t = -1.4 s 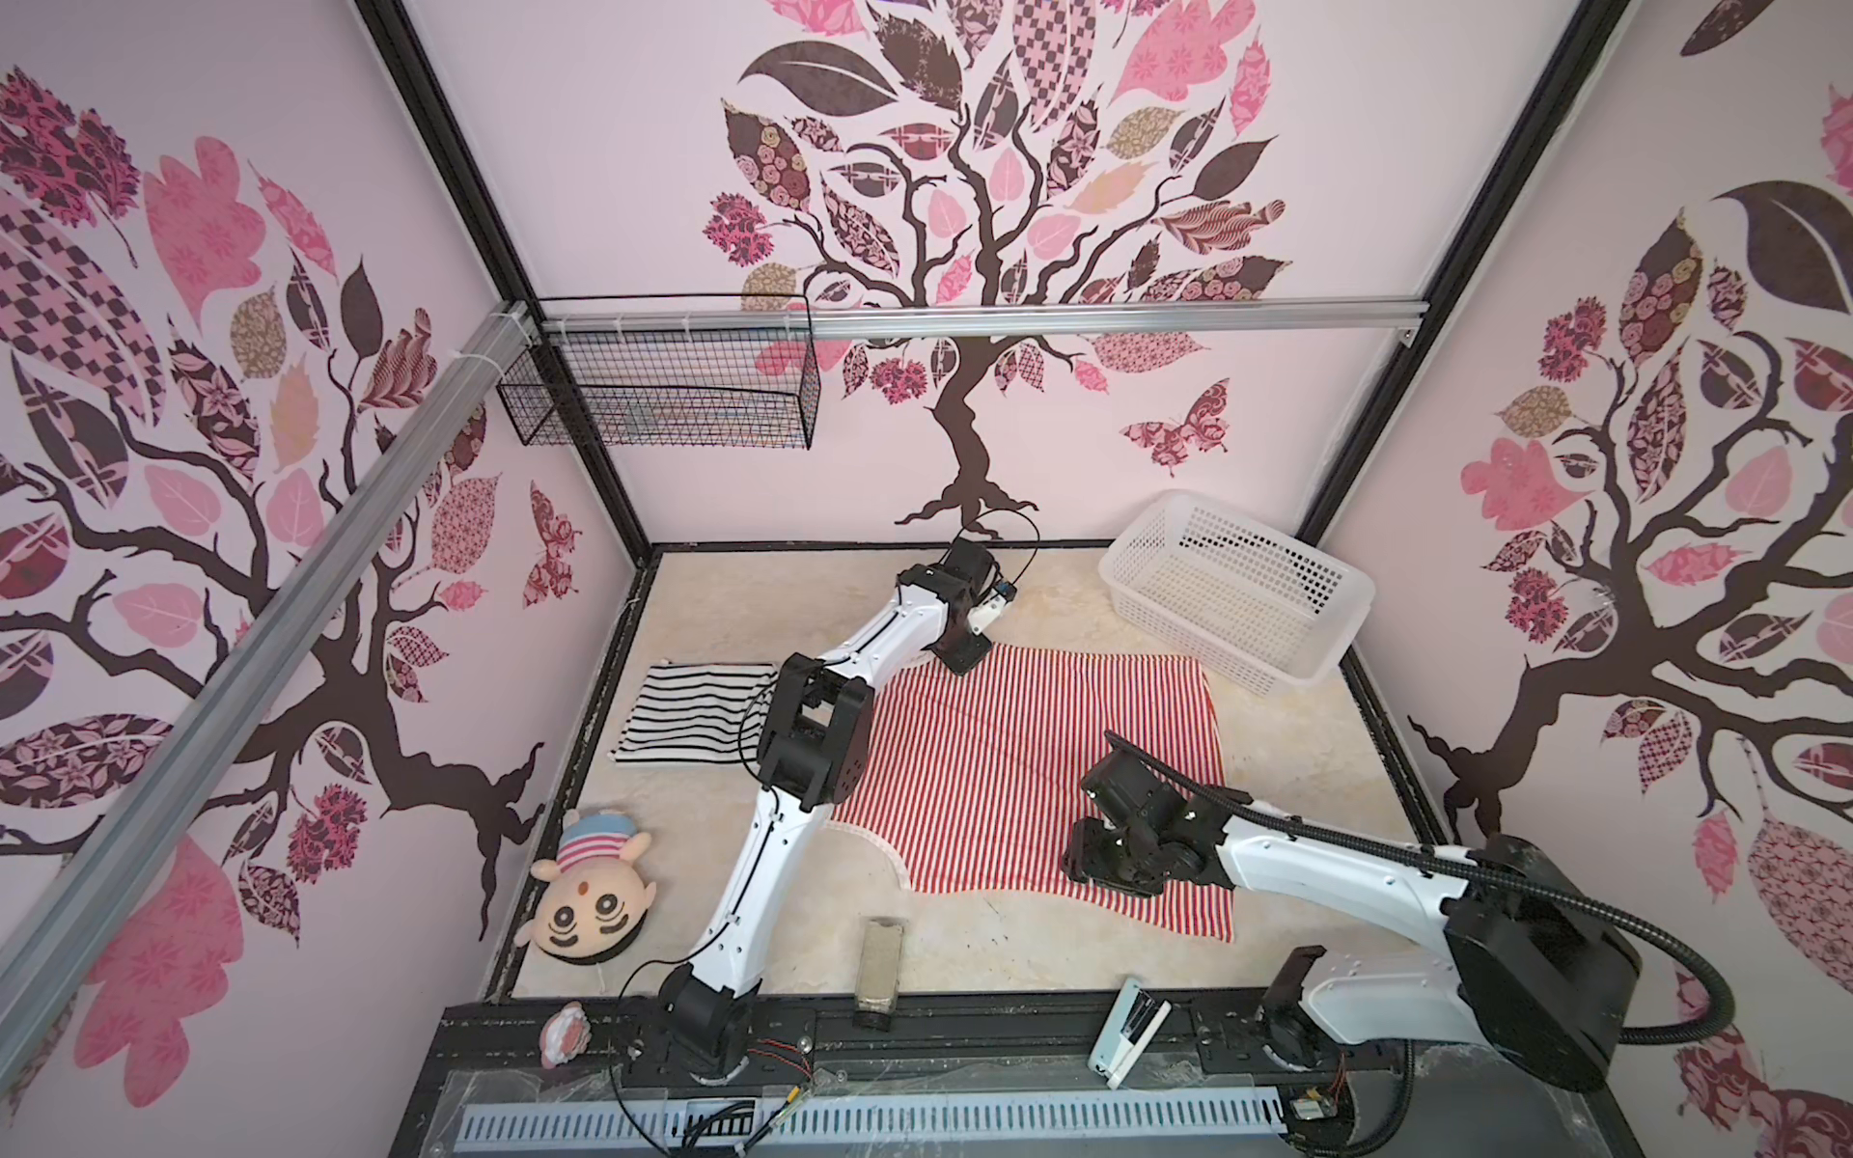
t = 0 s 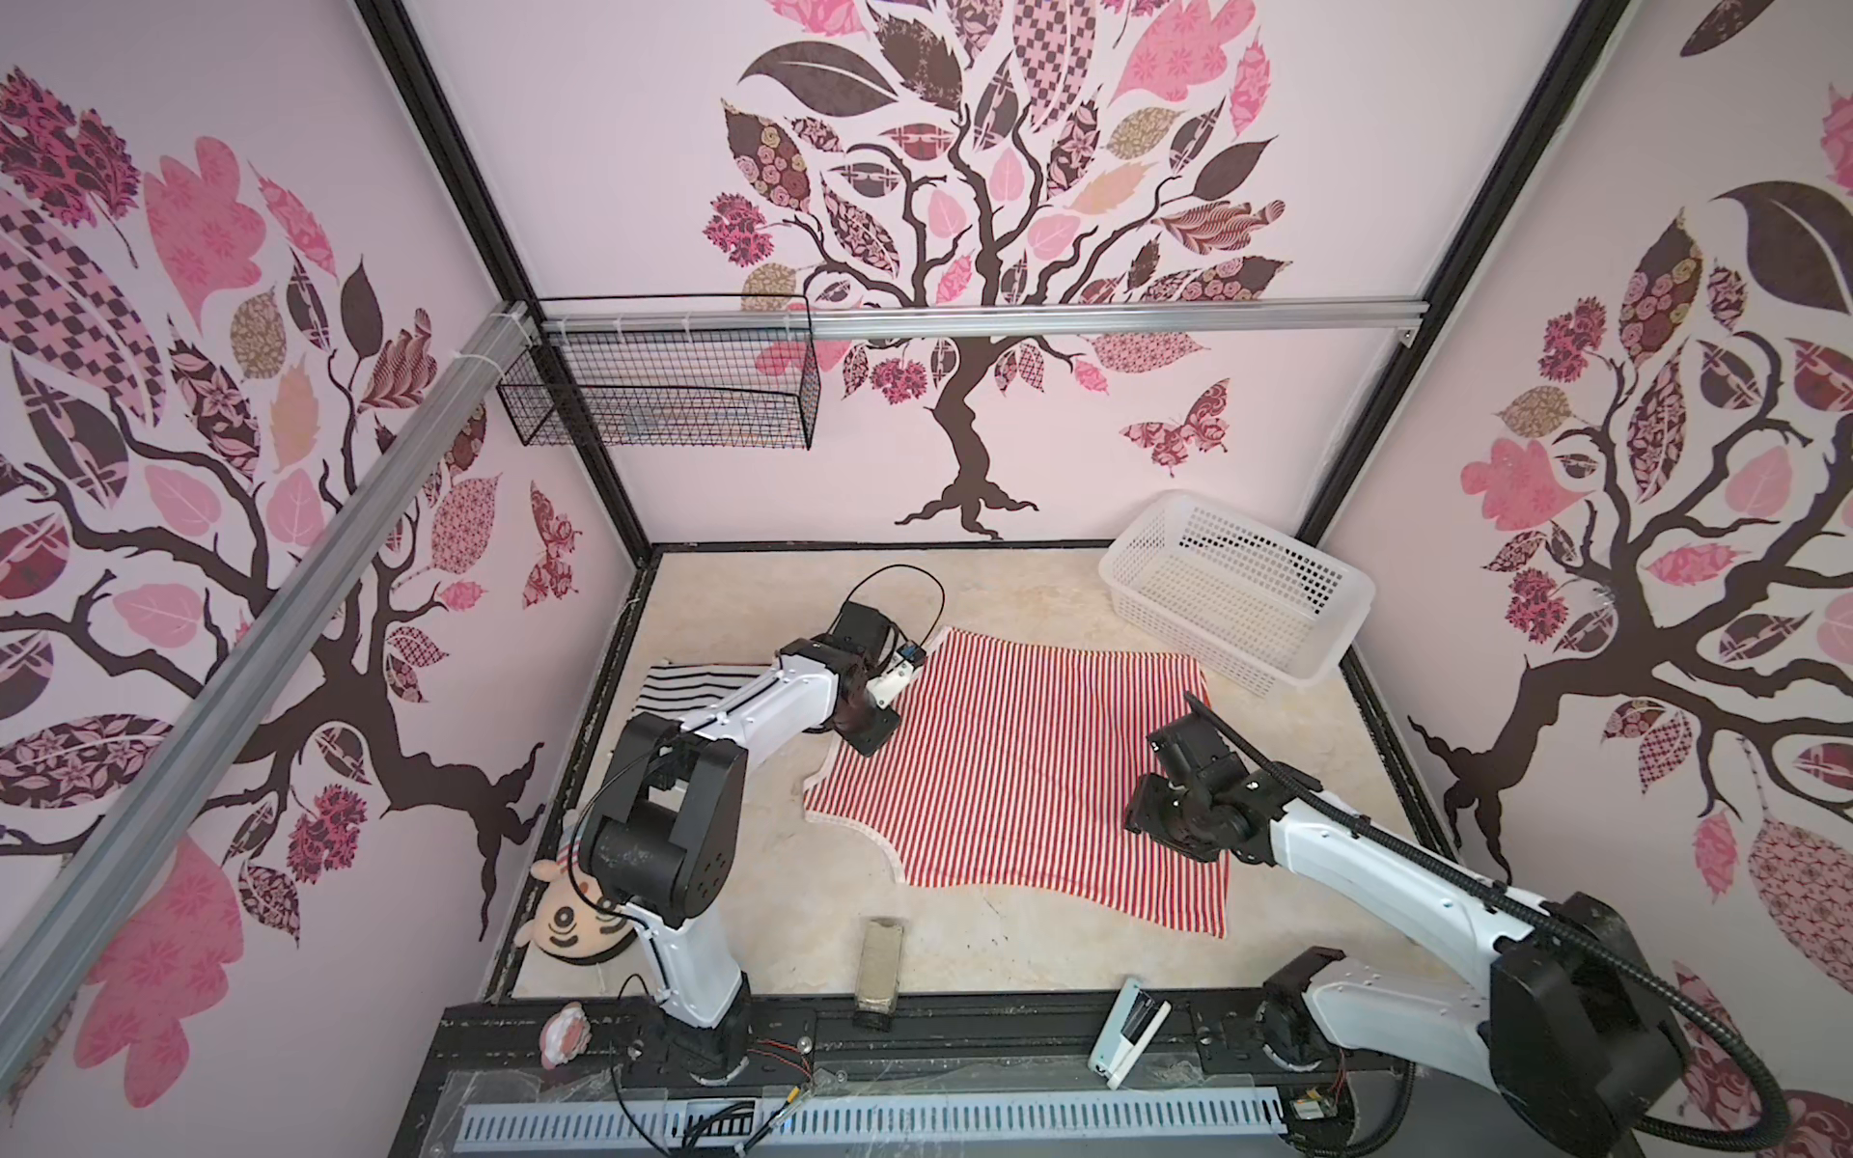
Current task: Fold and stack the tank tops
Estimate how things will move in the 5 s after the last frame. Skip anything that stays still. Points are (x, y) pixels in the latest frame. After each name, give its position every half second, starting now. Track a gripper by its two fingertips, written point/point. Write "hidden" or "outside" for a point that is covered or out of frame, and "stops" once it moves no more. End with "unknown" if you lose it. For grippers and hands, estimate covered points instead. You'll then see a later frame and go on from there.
red-and-white striped tank top: (1028, 773) (1019, 764) (1010, 756) (1002, 747) (984, 747) stops
robot's left gripper: (864, 721)/(883, 738) (854, 744)/(872, 759) (843, 739)/(861, 754) (784, 739)/(804, 750) (766, 745)/(787, 756) (762, 732)/(785, 746) (847, 769)/(868, 794) (873, 807)/(890, 837) (869, 808)/(885, 838) (866, 820)/(882, 851) (867, 838)/(882, 870)
robot's right gripper: (1126, 813)/(1164, 830) (1133, 757)/(1170, 774) (1114, 718)/(1148, 731) (1079, 679)/(1111, 691) (1055, 683)/(1090, 691) (1105, 695)/(1142, 705) (1134, 803)/(1177, 820) (1150, 858)/(1188, 878) (1152, 868)/(1178, 882) (1166, 873)/(1167, 873) (1164, 863)/(1164, 863)

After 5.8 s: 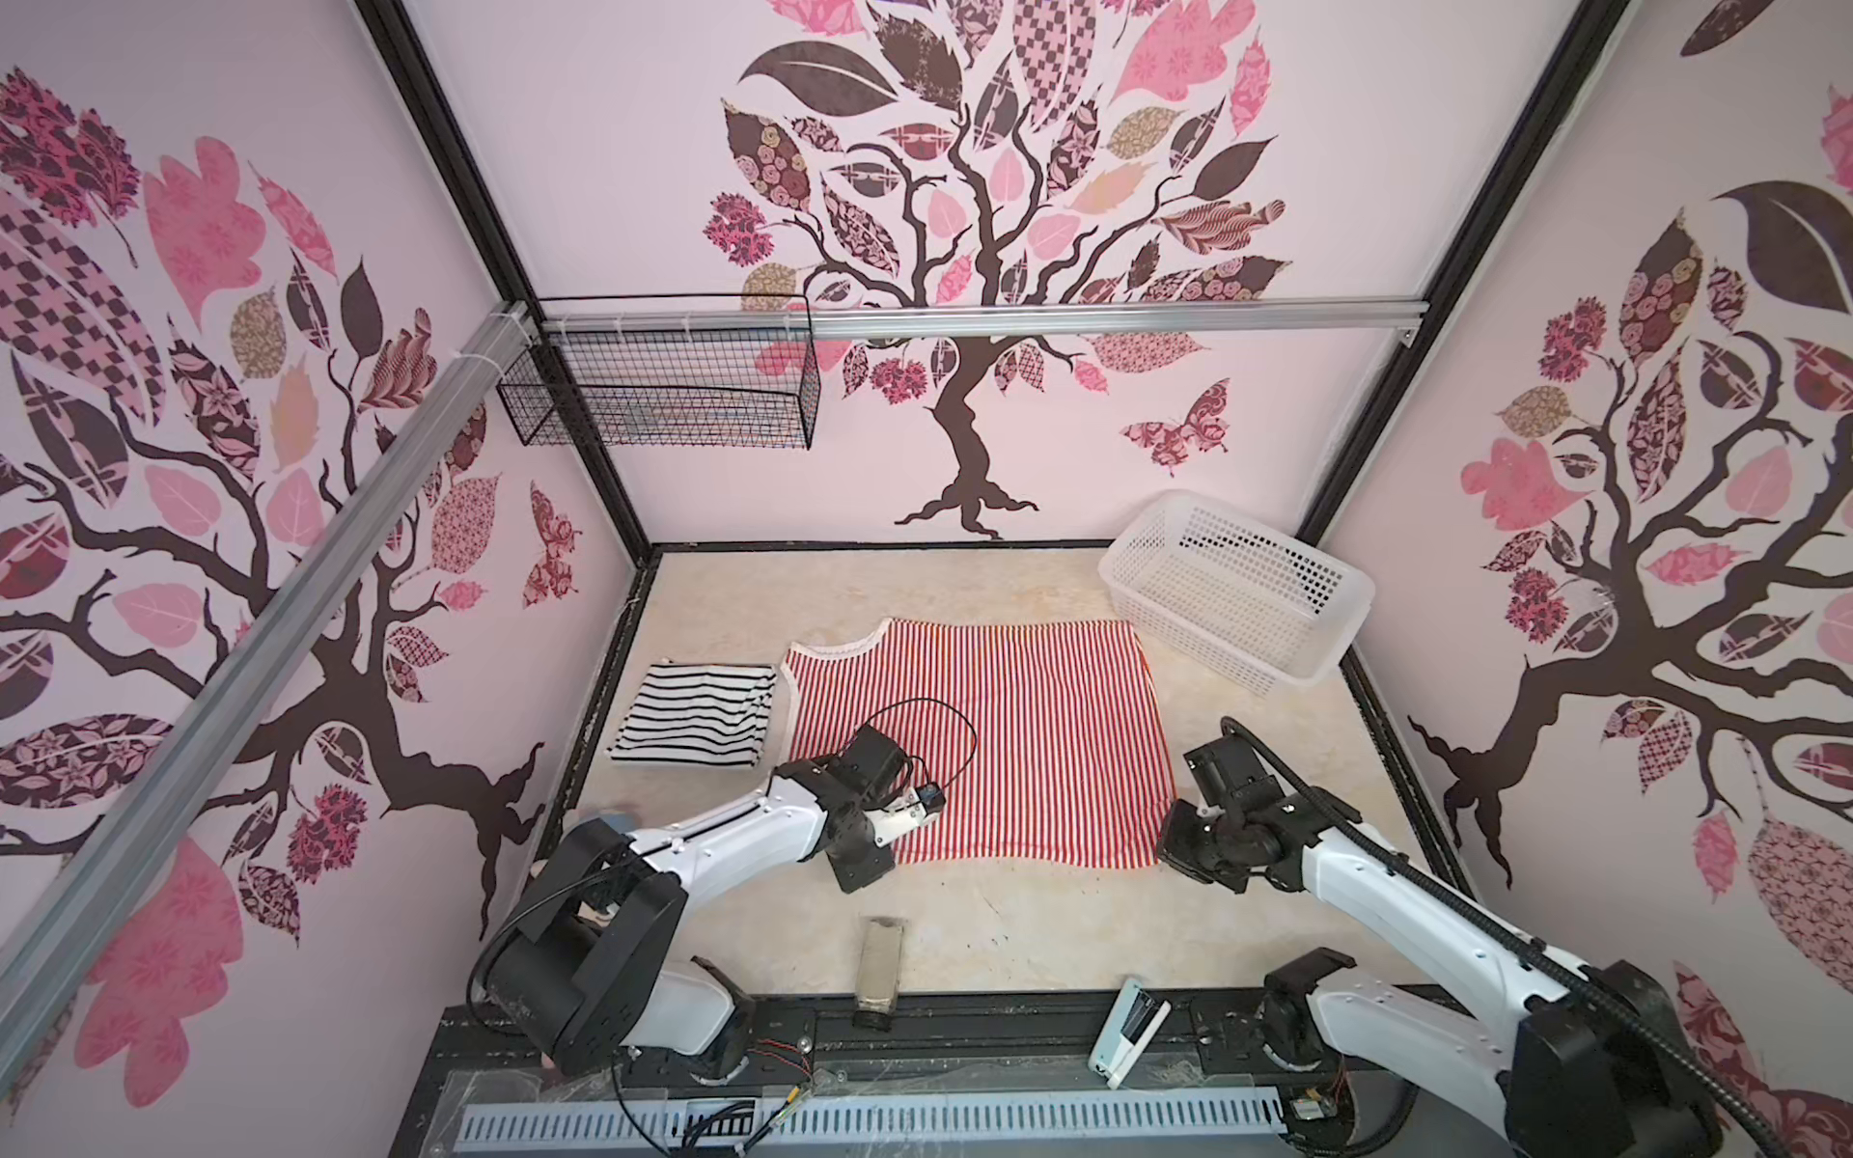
red-and-white striped tank top: (984, 747) (982, 753) (982, 758) (985, 745) (986, 738) (984, 735) (984, 735) (986, 743) (991, 777) (998, 809) (1001, 807)
robot's left gripper: (867, 851)/(875, 869) (873, 871)/(874, 874) (875, 866)/(876, 869) (876, 792)/(877, 794) (872, 745)/(874, 748) (837, 691)/(865, 721) (793, 754)/(819, 782) (765, 766)/(791, 792) (760, 802)/(783, 831) (750, 803)/(776, 835) (777, 738)/(805, 766)
robot's right gripper: (1163, 855)/(1164, 856) (1166, 847)/(1167, 848) (1173, 826)/(1174, 826) (1153, 763)/(1154, 764) (1147, 732)/(1152, 734) (1133, 719)/(1157, 728) (1099, 773)/(1124, 781) (1101, 774)/(1128, 784) (1139, 844)/(1167, 859) (1153, 861)/(1184, 879) (1135, 756)/(1167, 772)

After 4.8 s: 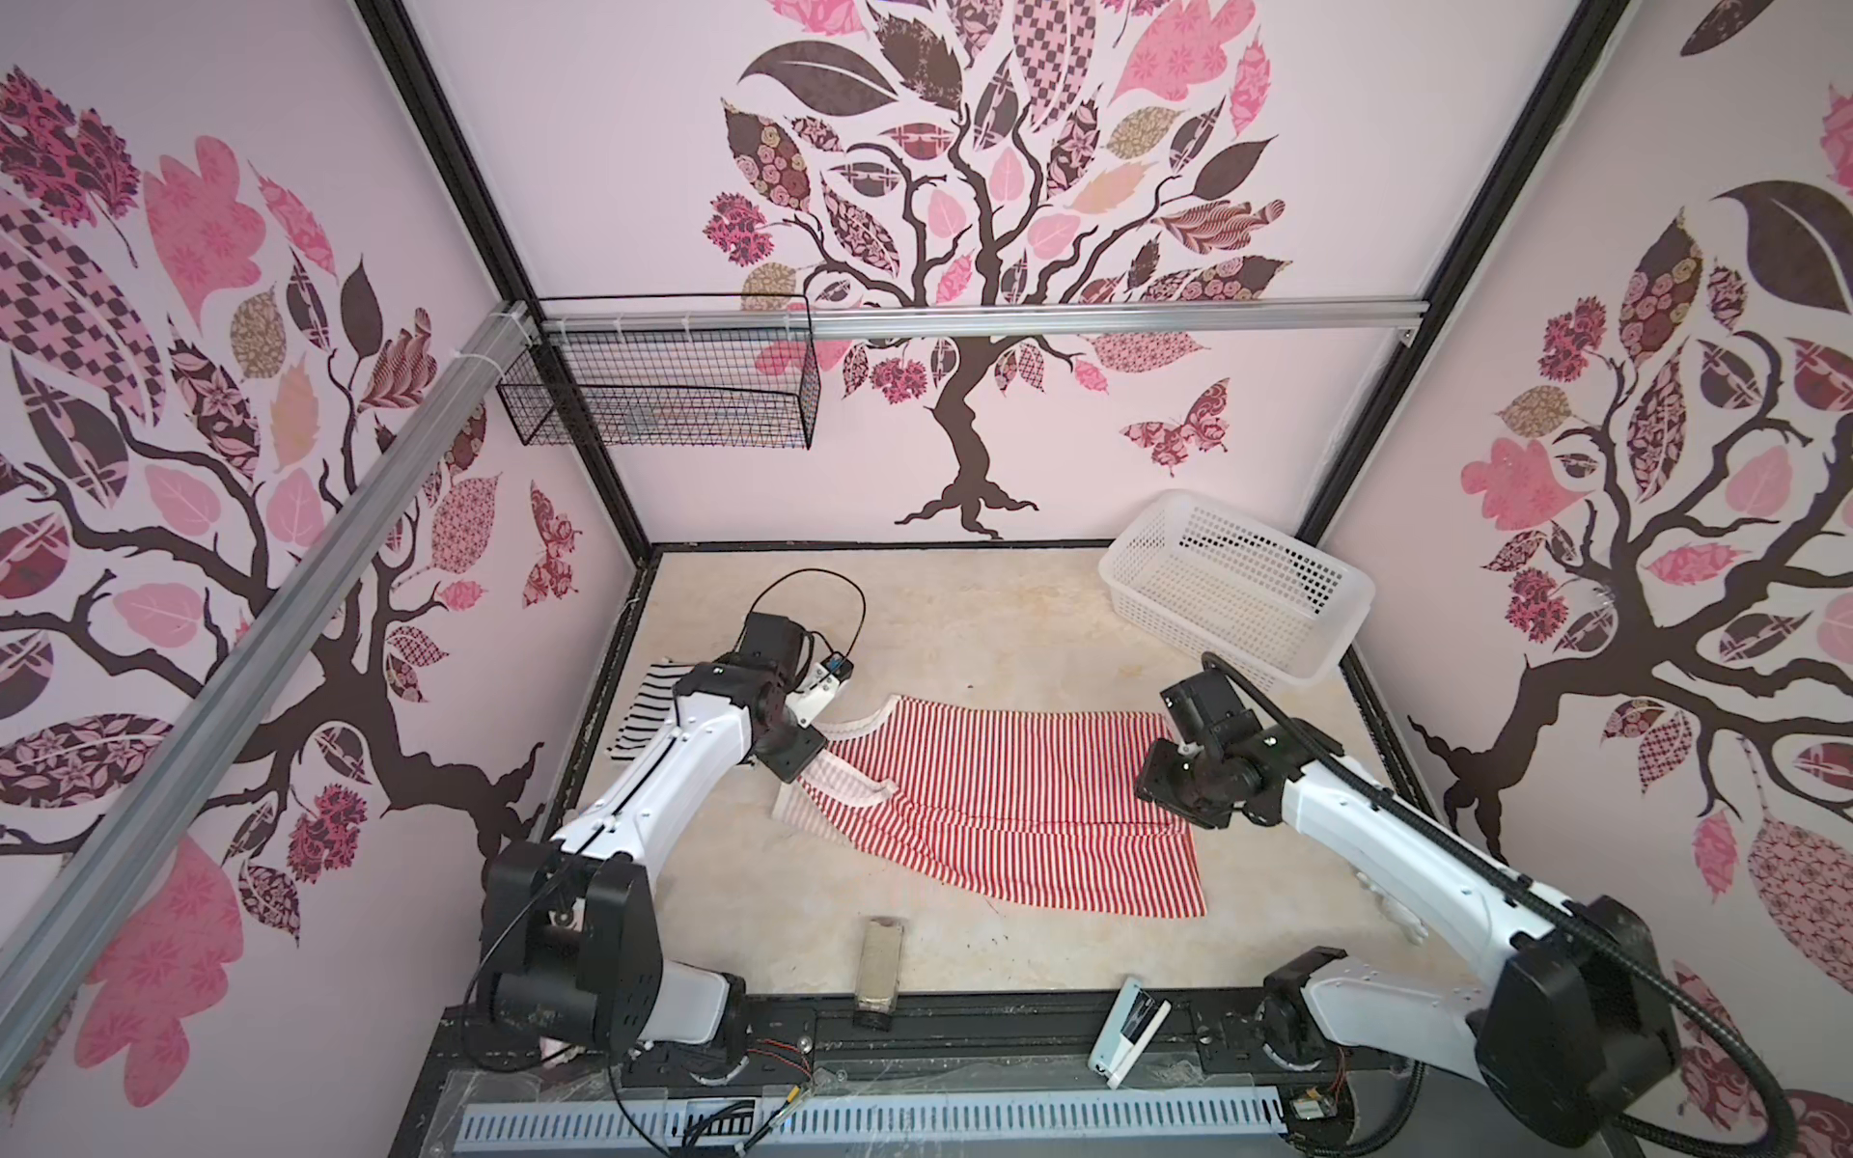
robot's left gripper: (776, 731)/(806, 759) (755, 810)/(781, 842) (748, 815)/(774, 848) (816, 696)/(848, 716) (868, 676)/(898, 690) (885, 690)/(914, 705) (882, 692)/(910, 706) (888, 694)/(904, 702) (899, 691)/(901, 692) (895, 703)/(897, 705) (892, 741)/(894, 743)
robot's right gripper: (1136, 784)/(1169, 800) (1112, 813)/(1144, 825) (1122, 832)/(1155, 845) (1131, 733)/(1161, 748) (1139, 709)/(1162, 718) (1152, 724)/(1178, 733) (1145, 709)/(1169, 717) (1152, 710)/(1153, 710) (1160, 708)/(1161, 709) (1175, 721)/(1176, 721) (1183, 761)/(1184, 762)

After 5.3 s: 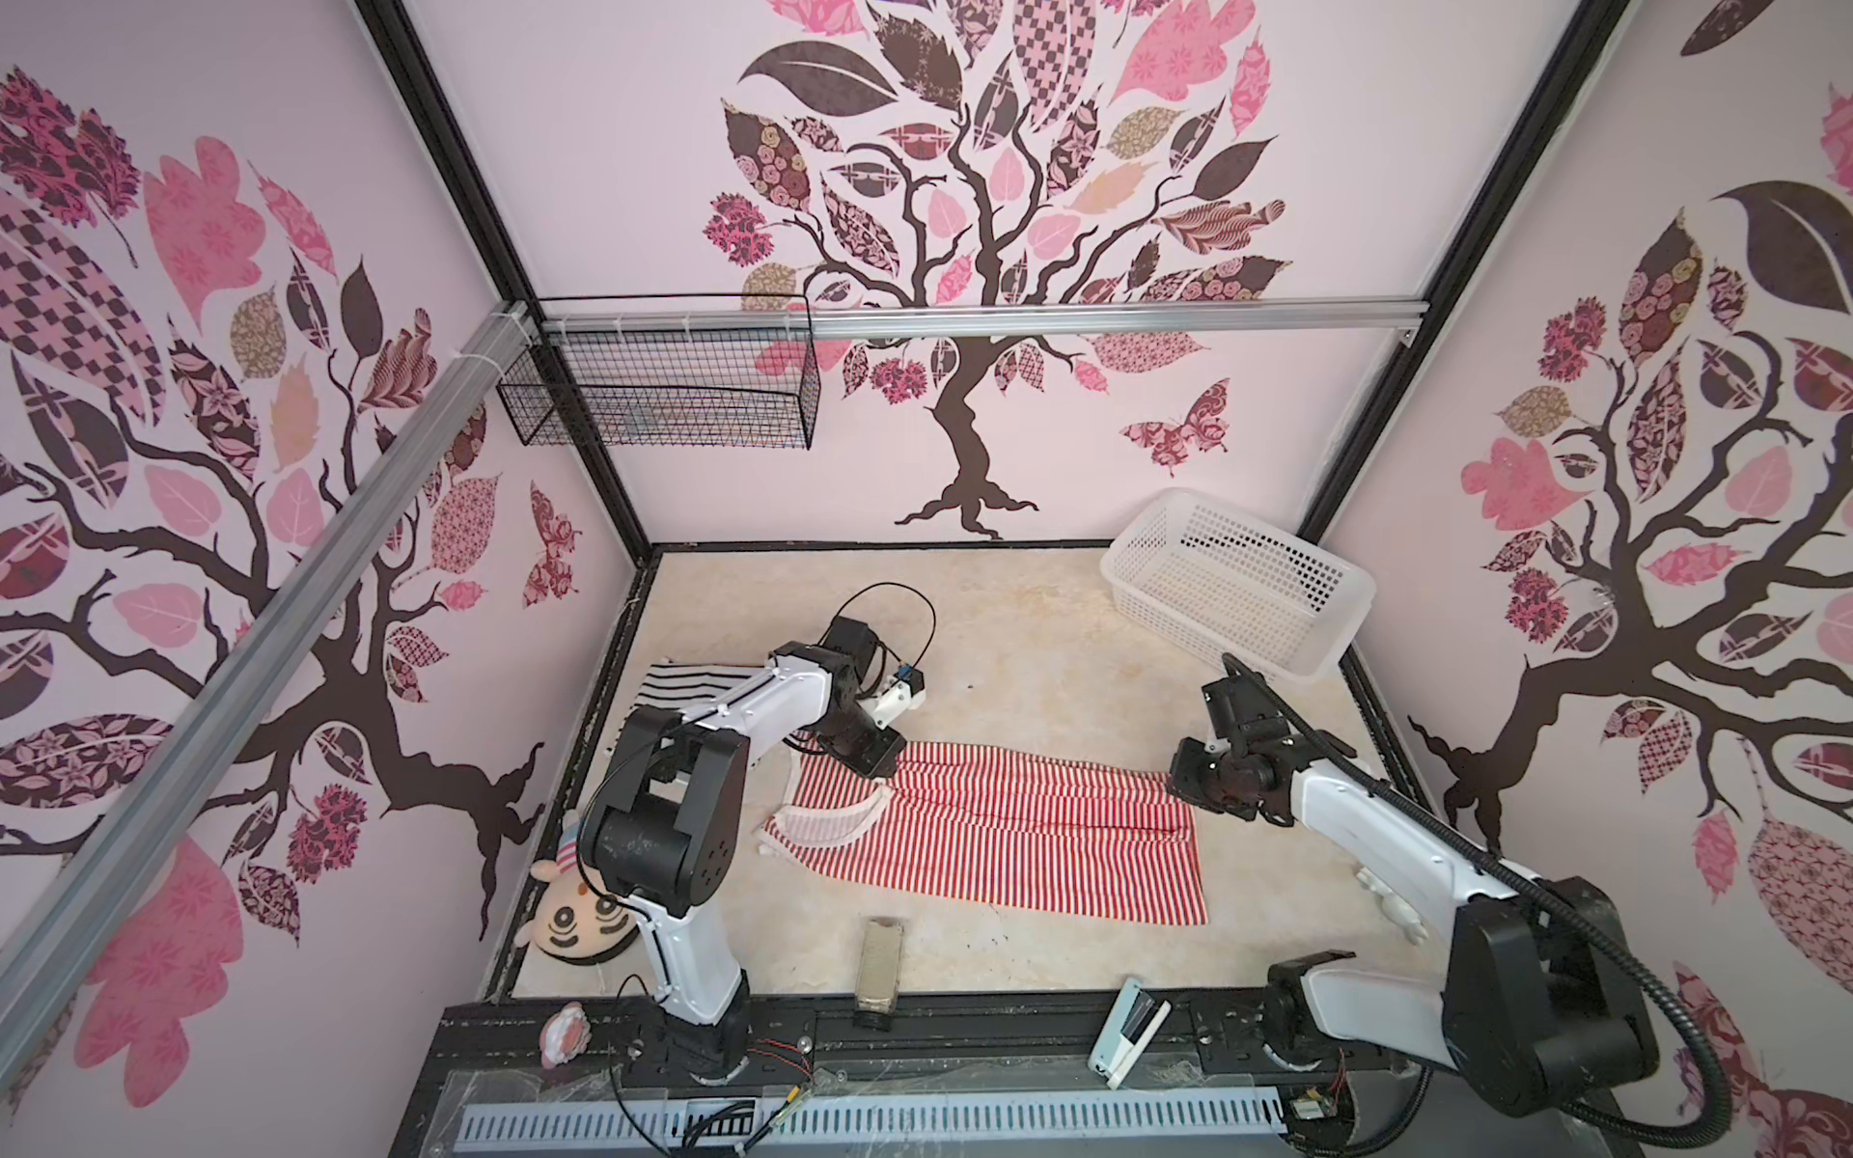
robot's left gripper: (887, 770)/(889, 772) (881, 787)/(894, 796) (894, 751)/(911, 765) (903, 797)/(917, 812) (867, 772)/(883, 789) (831, 711)/(849, 726) (814, 723)/(831, 739) (775, 758)/(793, 774) (763, 778)/(781, 793) (819, 697)/(838, 711) (807, 728)/(826, 742)
robot's right gripper: (1181, 784)/(1182, 785) (1178, 804)/(1193, 811) (1147, 789)/(1159, 794) (1151, 830)/(1158, 833) (1146, 821)/(1155, 826) stops

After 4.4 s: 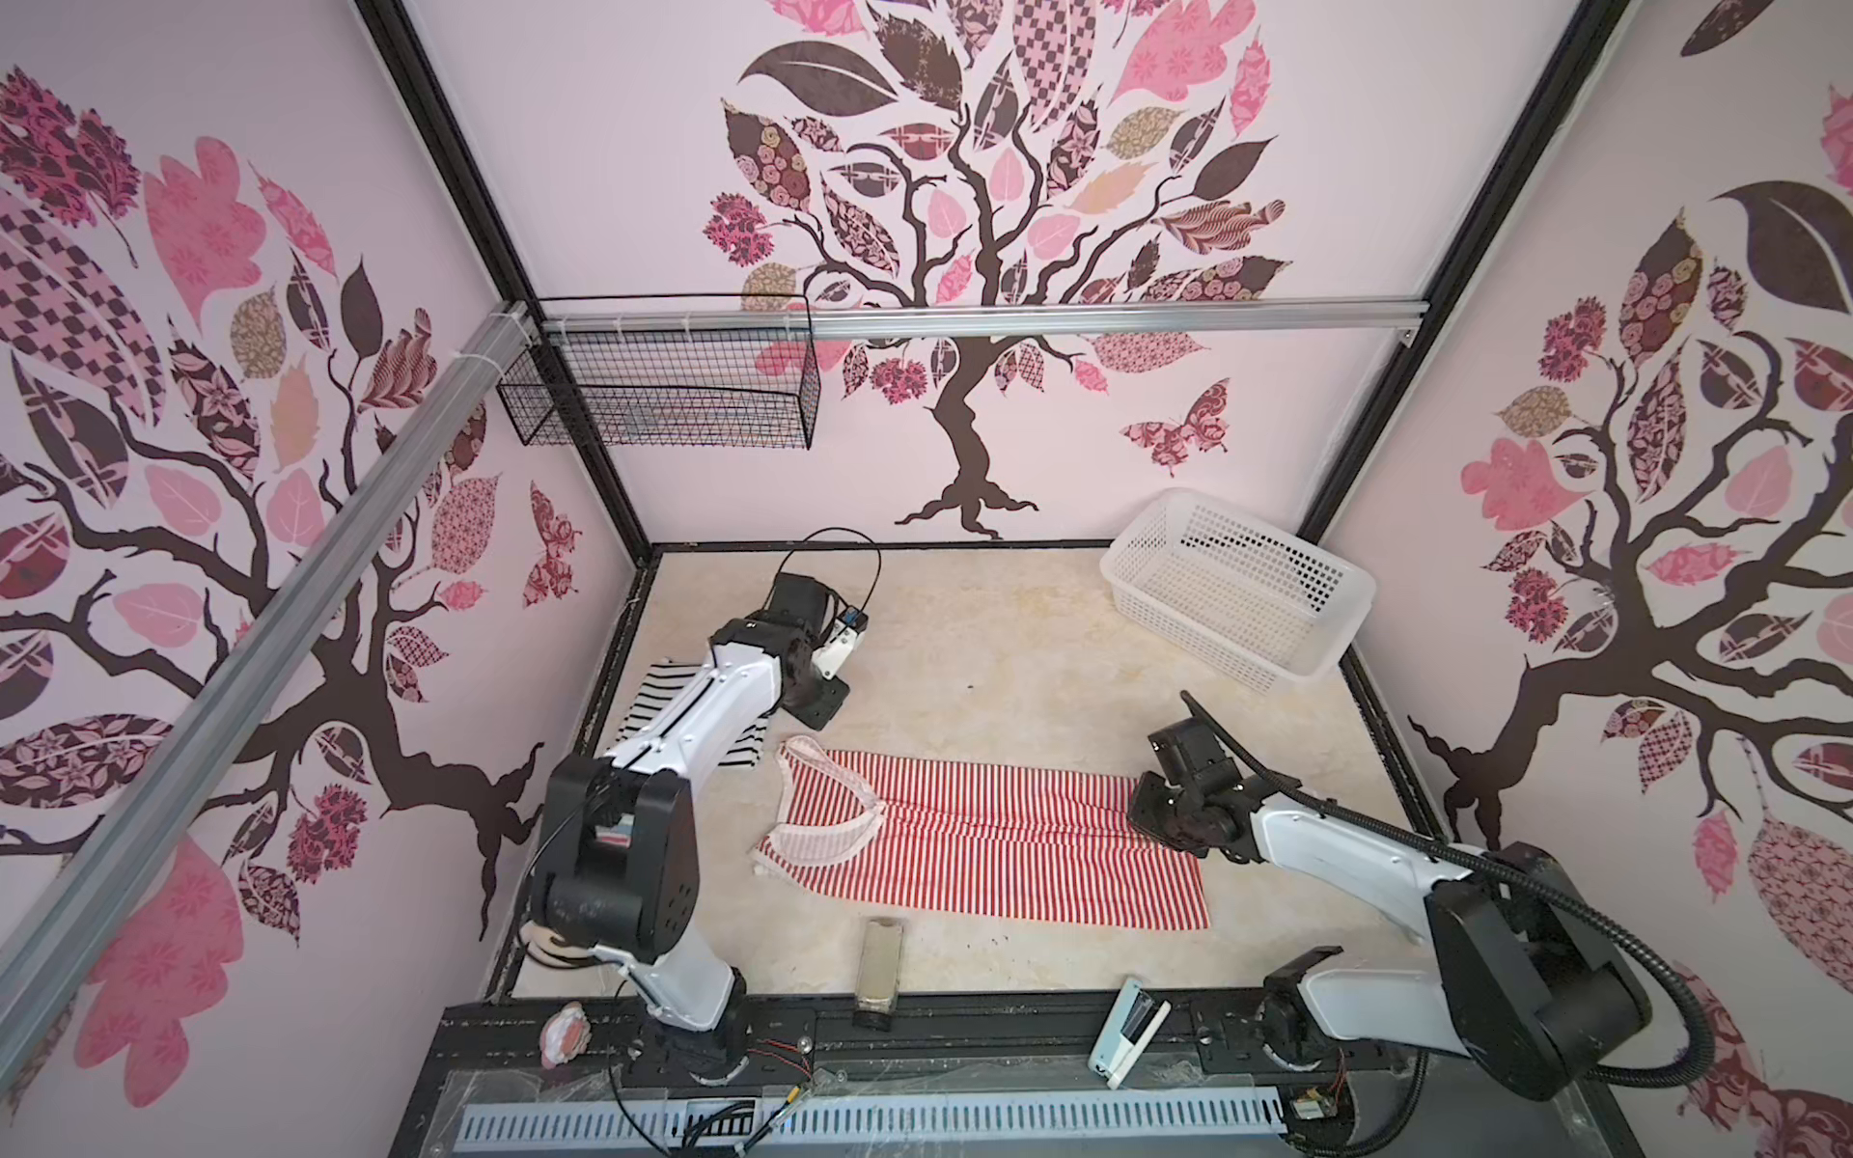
red-and-white striped tank top: (996, 840) (996, 840) (997, 841) (1003, 839) (1010, 831) (1010, 831) (1011, 831) (1016, 831) (1040, 770) (1027, 756) (1008, 751)
robot's left gripper: (807, 693)/(827, 707) (817, 719)/(835, 733) (780, 763)/(799, 777) (775, 769)/(794, 783) (809, 716)/(827, 731) (835, 746)/(855, 763) (854, 813)/(872, 829) (854, 800)/(871, 817) (901, 650)/(917, 665) (894, 674)/(913, 688) (930, 718)/(947, 733)
robot's right gripper: (1134, 815)/(1146, 821) (1134, 815)/(1146, 821) (1134, 815)/(1146, 821) (1145, 824)/(1158, 830) (1158, 832)/(1176, 841) (1151, 831)/(1171, 840) (1149, 831)/(1169, 840) (1152, 822)/(1172, 831) (1143, 818)/(1162, 827) (1107, 823)/(1126, 830) (1050, 849)/(1069, 854)

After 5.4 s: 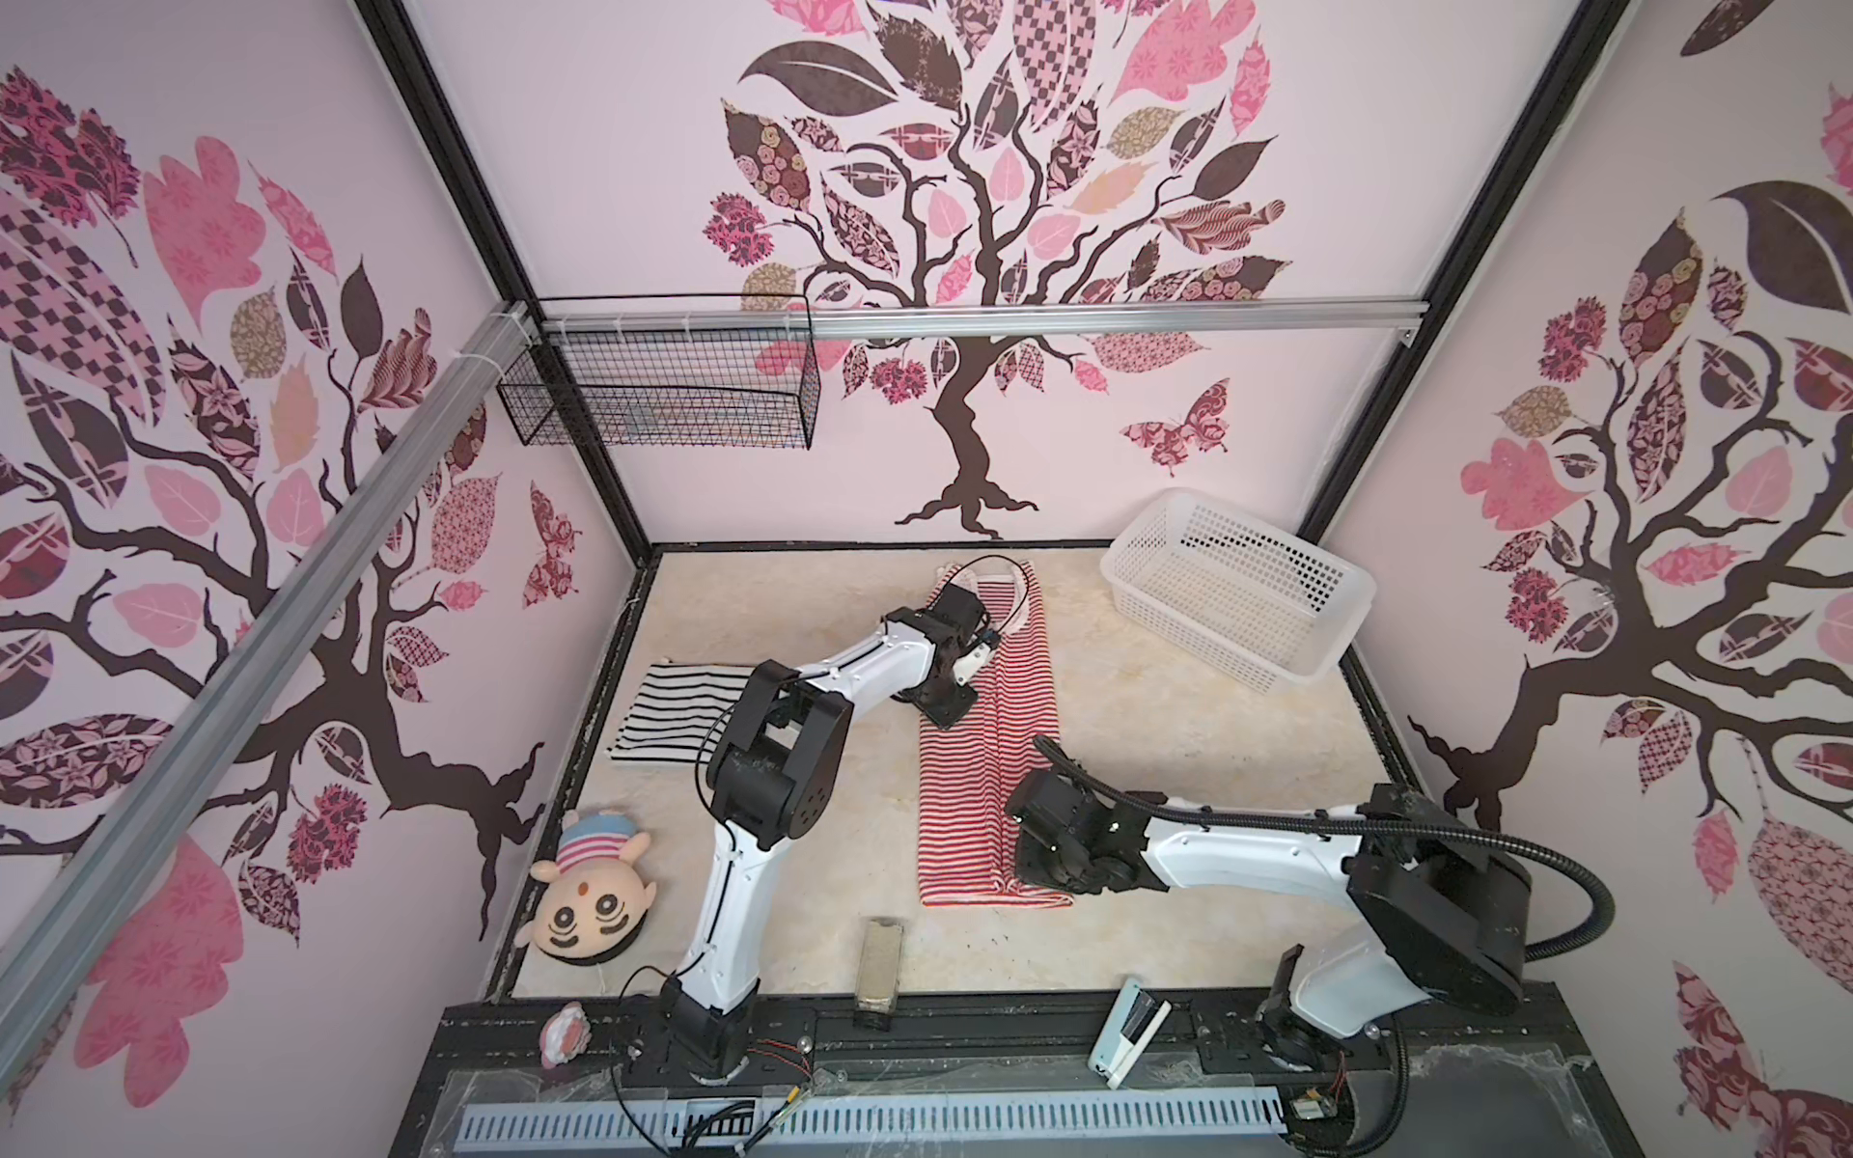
robot's left gripper: (930, 700)/(948, 715) (913, 689)/(931, 705) (892, 759)/(910, 782) (895, 792)/(912, 818) (919, 837)/(929, 872) (940, 860)/(946, 898) (937, 871)/(942, 907) (940, 871)/(945, 907) (951, 877)/(955, 907) (960, 899)/(960, 903) (968, 934)/(968, 938)
robot's right gripper: (1018, 864)/(1038, 869) (1017, 860)/(1054, 867) (1043, 882)/(1082, 893) (1032, 887)/(1049, 894) (1049, 870)/(1051, 871) (1057, 858)/(1059, 858) (1066, 849)/(1067, 850) (1067, 854)/(1069, 855) (1066, 856)/(1068, 857) (1072, 845)/(1073, 845) (1082, 845)/(1083, 846)

